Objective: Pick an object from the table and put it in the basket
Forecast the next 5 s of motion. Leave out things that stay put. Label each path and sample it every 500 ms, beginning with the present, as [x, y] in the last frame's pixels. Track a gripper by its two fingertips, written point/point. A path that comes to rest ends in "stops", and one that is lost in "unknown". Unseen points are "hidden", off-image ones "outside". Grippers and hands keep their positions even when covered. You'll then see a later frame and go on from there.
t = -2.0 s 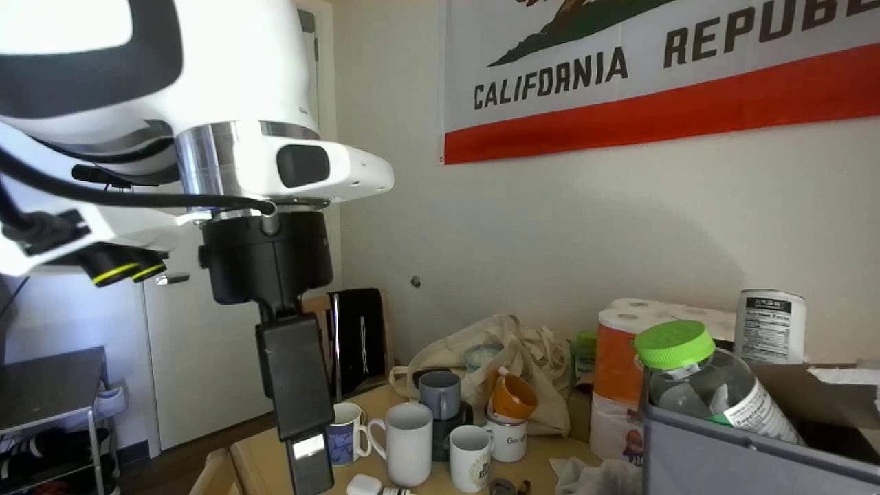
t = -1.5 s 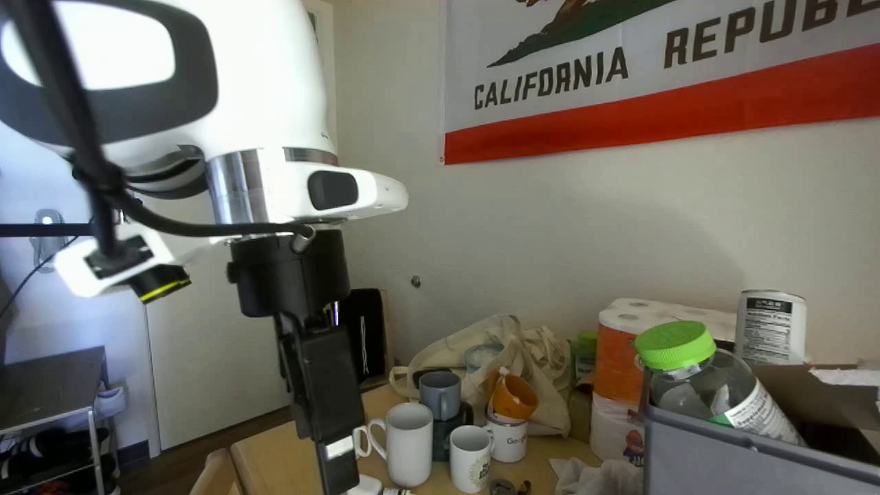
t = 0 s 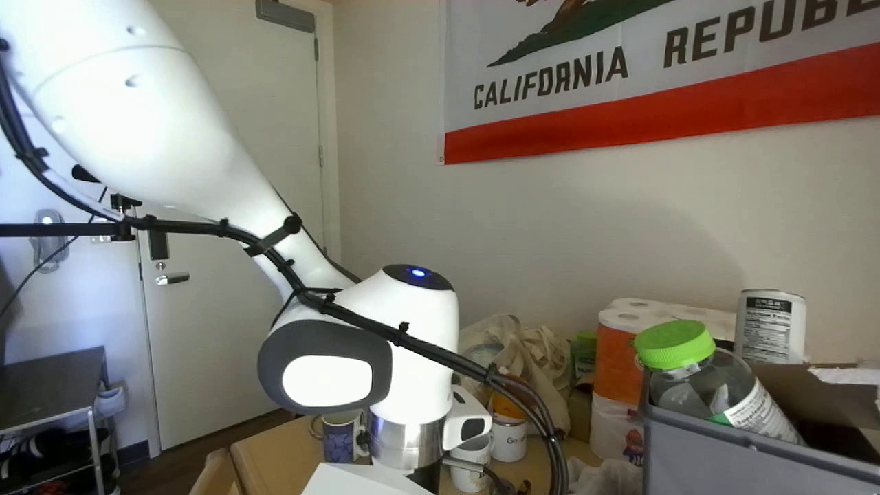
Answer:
small green packet: hidden hidden hidden hidden hidden hidden hidden hidden [426, 419] [430, 382] [434, 360]
gripper: outside outside outside outside outside outside outside outside [441, 458]/[416, 454] [444, 379]/[421, 380] [445, 367]/[426, 371]

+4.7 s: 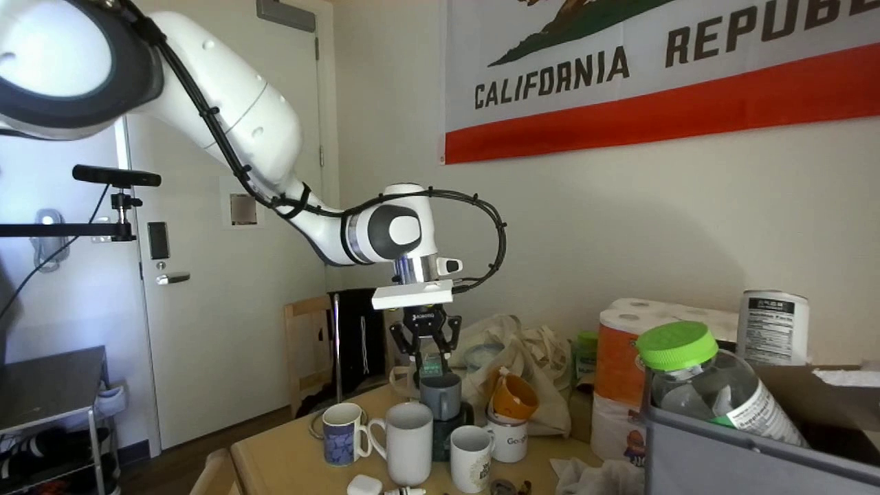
small green packet: [432, 366] [435, 356] [437, 344] [448, 349] [463, 363] hidden hidden hidden hidden hidden hidden
gripper: [445, 370]/[423, 372] [446, 364]/[428, 369] [450, 348]/[433, 353] [459, 352]/[444, 357] [475, 364]/[458, 371] [485, 357]/[456, 369] [485, 351]/[455, 362] [488, 344]/[454, 349] [509, 349]/[468, 348] [522, 423]/[470, 408] outside/[437, 494]

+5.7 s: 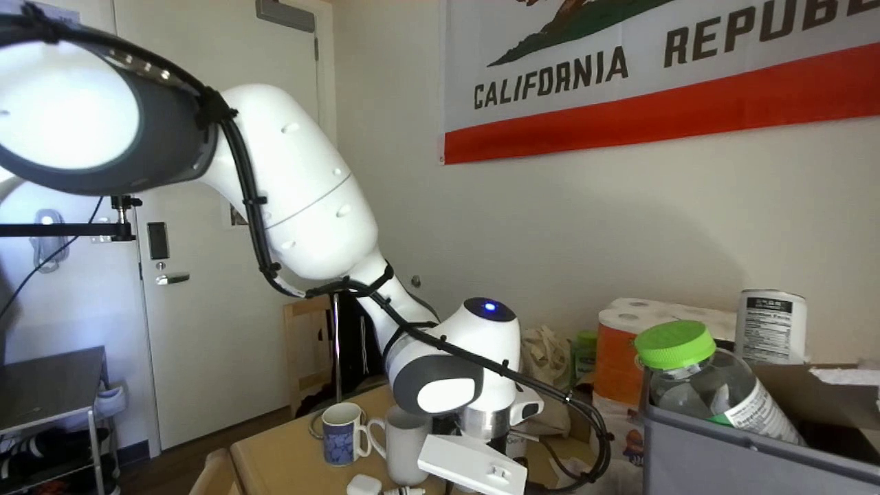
metal keychain with keys: hidden hidden hidden hidden hidden hidden [486, 417] [463, 359] [457, 323] [463, 339] [468, 355]
gripper: outside/[453, 492] outside outside outside [502, 494]/[492, 490] [504, 448]/[493, 445] [490, 395]/[480, 394] [465, 330]/[456, 330] [459, 294]/[451, 296] [470, 307]/[463, 308] [484, 330]/[477, 332]

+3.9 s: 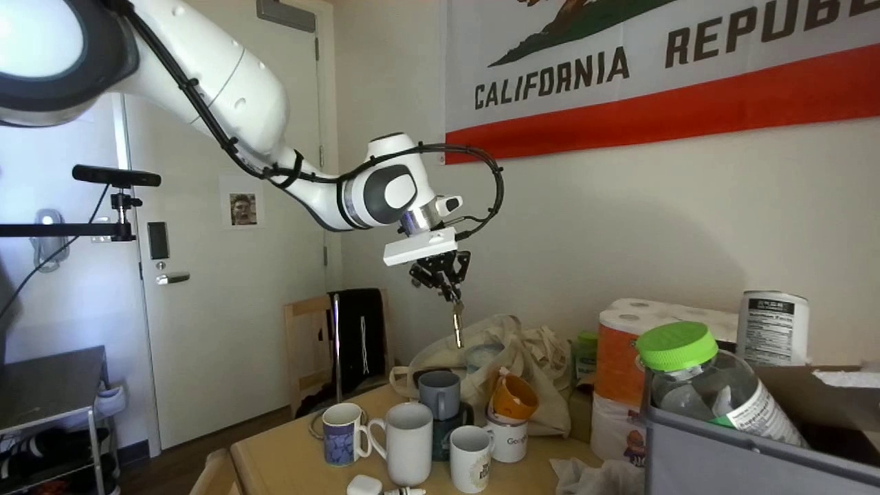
metal keychain with keys: [457, 320] [462, 337] [467, 353] [472, 366] hidden hidden hidden hidden hidden hidden hidden
gripper: [459, 296]/[451, 298] [467, 303]/[460, 305] [483, 328]/[476, 330] [494, 330]/[477, 333] [504, 321]/[471, 327] [520, 323]/[483, 327] [550, 348]/[503, 347] [516, 447]/[463, 433] outside outside outside

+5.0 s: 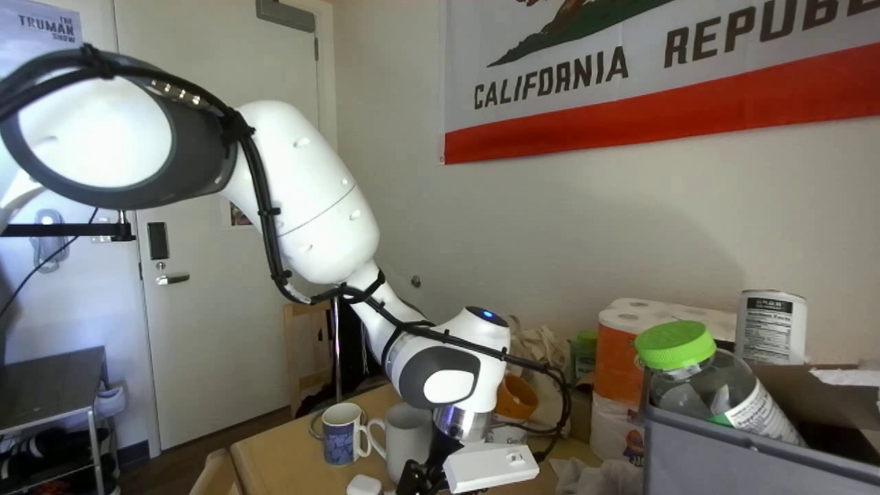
small white-capped tube: hidden hidden hidden hidden hidden [433, 397] [443, 355] [449, 336] hidden hidden hidden
gripper: outside outside outside outside [447, 483]/[435, 483] [442, 410]/[431, 410] [451, 348]/[442, 350] [453, 323]/[446, 326] [463, 346]/[456, 348] [483, 369]/[475, 371] [497, 362]/[474, 369]

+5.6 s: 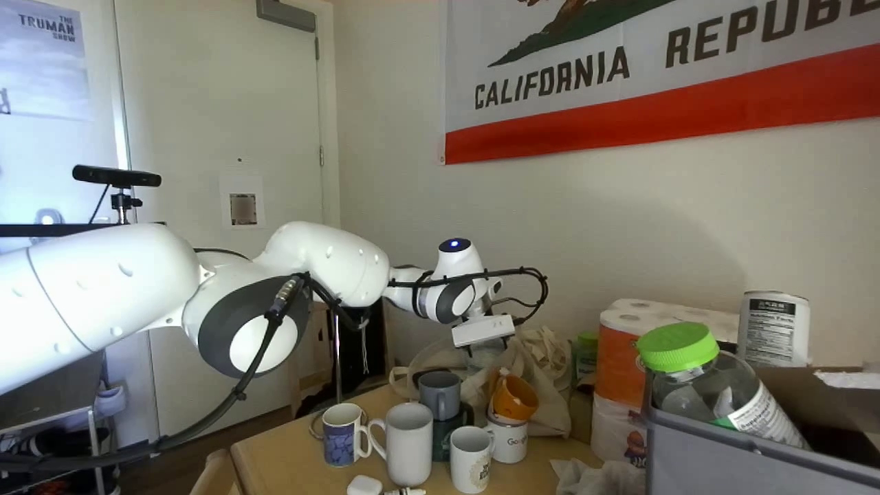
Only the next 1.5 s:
gripper: [505, 346]/[473, 354] [516, 325]/[481, 331] [538, 328]/[496, 330] [529, 354]/[482, 347]

